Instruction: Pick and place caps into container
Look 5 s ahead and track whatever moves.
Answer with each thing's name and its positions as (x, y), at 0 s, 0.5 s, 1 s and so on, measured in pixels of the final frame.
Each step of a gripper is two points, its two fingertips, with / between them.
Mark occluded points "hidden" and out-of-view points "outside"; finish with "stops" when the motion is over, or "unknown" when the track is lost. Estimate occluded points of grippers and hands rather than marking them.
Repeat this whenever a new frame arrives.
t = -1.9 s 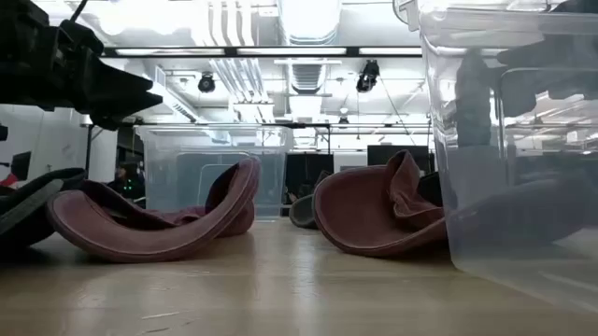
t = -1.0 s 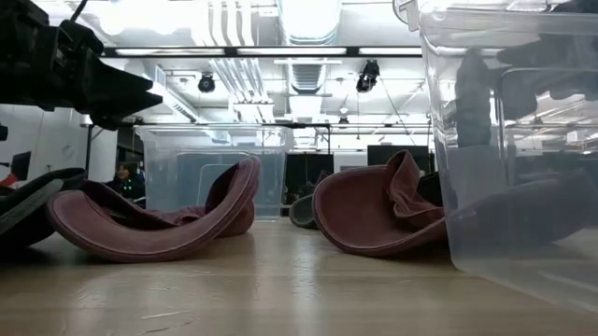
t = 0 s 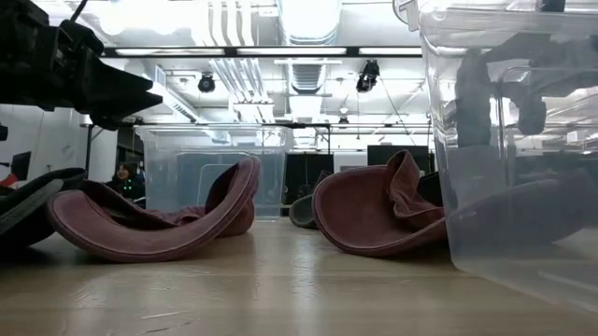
clear plastic bin: (528, 154) (528, 154) (528, 154) (528, 154) (528, 154) (526, 154) (522, 155) (518, 155) stops
robot's left gripper: (156, 104)/(147, 92) (158, 79)/(148, 62) (157, 65)/(147, 42) (152, 41)/(139, 13) stops
robot's right gripper: (472, 66)/(470, 88) (461, 52)/(459, 74) (447, 117)/(459, 136) (423, 150)/(439, 165) (412, 180)/(429, 191) (416, 197)/(434, 207) (417, 202)/(433, 212) (414, 205)/(430, 215) (402, 210)/(416, 221) (404, 206)/(405, 207) (401, 180)/(402, 180)

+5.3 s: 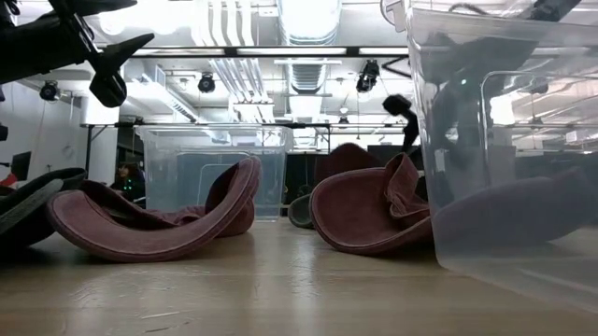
maroon cap: (353, 172) (348, 135) (326, 81) (291, 40) (252, 61) (220, 94) (213, 118) (206, 141) (222, 180) (226, 189) (226, 189)
robot's left gripper: (151, 38)/(138, 9) (151, 38)/(138, 9) (151, 38)/(138, 8) (150, 37)/(137, 6) (149, 32)/(135, 2) (146, 24)/outside stops
robot's right gripper: (399, 161)/(399, 161) (397, 127)/(397, 127) (375, 92)/(375, 92) (342, 57)/(342, 57) (292, 68)/(292, 69) (272, 102)/(272, 103) (255, 114)/(255, 115) (259, 121)/(259, 122) (256, 121)/(267, 130) (249, 102)/(262, 119) (242, 74)/(250, 92)

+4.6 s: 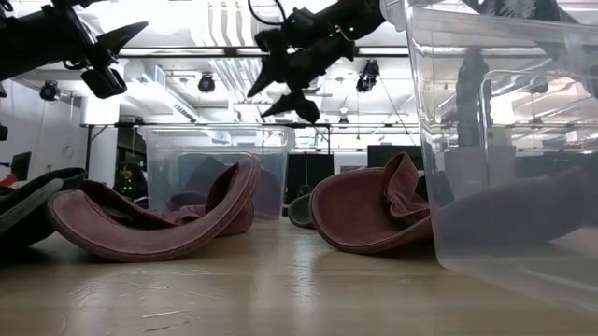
maroon cap: (439, 208) (439, 208) (439, 208) (439, 208) (439, 208) (438, 209) (439, 208) (442, 208) (444, 199) (427, 178) (371, 140)
robot's right gripper: (247, 95)/(258, 113) (242, 68)/(250, 86) (277, 59)/(282, 77) (313, 64)/(309, 85) (354, 127)/(349, 144) (384, 164)/(377, 179) (340, 146)/(334, 159) (362, 171)/(356, 182) (366, 178)/(364, 182) (350, 155)/(350, 155) (339, 95)/(339, 95)

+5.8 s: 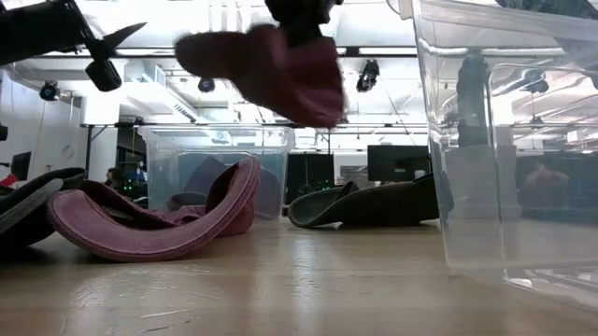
maroon cap: (268, 73) (238, 77) (232, 82) (224, 86) (215, 91) (206, 89) (210, 78) (214, 67) (176, 49) (160, 37) (166, 30)
robot's left gripper: (148, 24)/outside (154, 40)/(145, 12) (157, 67)/(154, 41) (156, 78)/(156, 54) (161, 75)/(162, 51) (169, 79)/(172, 58) (170, 71)/(170, 70) (171, 53)/(171, 52) (164, 43)/(164, 43) (163, 36)/(163, 35) (181, 6)/(181, 5)
robot's right gripper: (275, 55)/(275, 55) (256, 51)/(256, 51) (254, 52)/(254, 52) (253, 57)/(253, 57) (244, 65)/(245, 65) (238, 59)/(239, 59) (236, 52)/(237, 53) (237, 35)/(249, 52) (243, 12)/(252, 36) outside/(243, 17) outside/(245, 8)

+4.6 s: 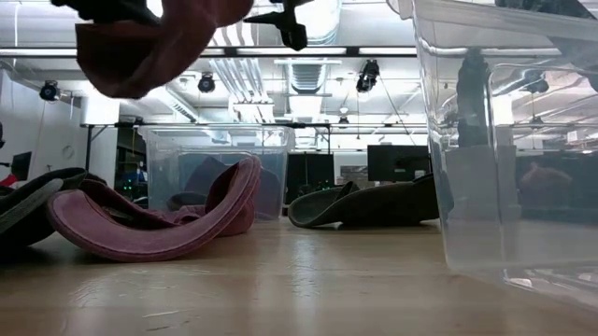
maroon cap: (159, 35) (168, 27) (172, 13) (171, 0) (172, 9) (187, 34) (209, 71) (206, 118) (212, 141) (220, 158) (227, 171)
robot's left gripper: (166, 31)/(166, 30) outside outside outside outside outside outside outside stops
robot's right gripper: outside/(244, 18) outside/(245, 6) outside outside outside (251, 25)/(251, 25) (254, 48)/(254, 48) (247, 88)/(247, 88) (251, 115)/(251, 115) (253, 120)/(264, 130) (251, 89)/(265, 104)

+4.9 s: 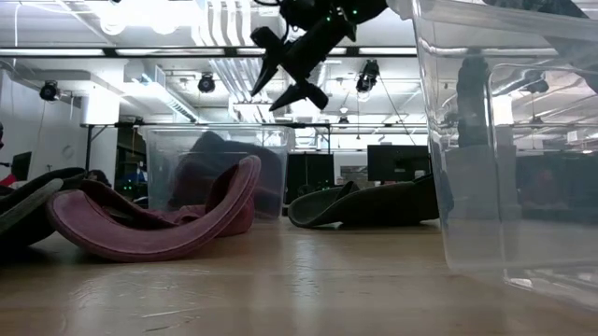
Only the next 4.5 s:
maroon cap: (155, 215) (155, 215) (155, 215) (155, 215) (155, 215) (155, 215) (162, 209) (171, 158) (189, 71) (219, 39)
robot's right gripper: (252, 95)/(267, 110) (237, 55)/(249, 79) (251, 32)/(266, 66) (275, 67)/(297, 103) (250, 135)/(279, 162) (239, 155)/(271, 181) (238, 171)/(255, 185) (247, 137)/(248, 138) (268, 49)/(268, 50) (288, 49)/(288, 50)

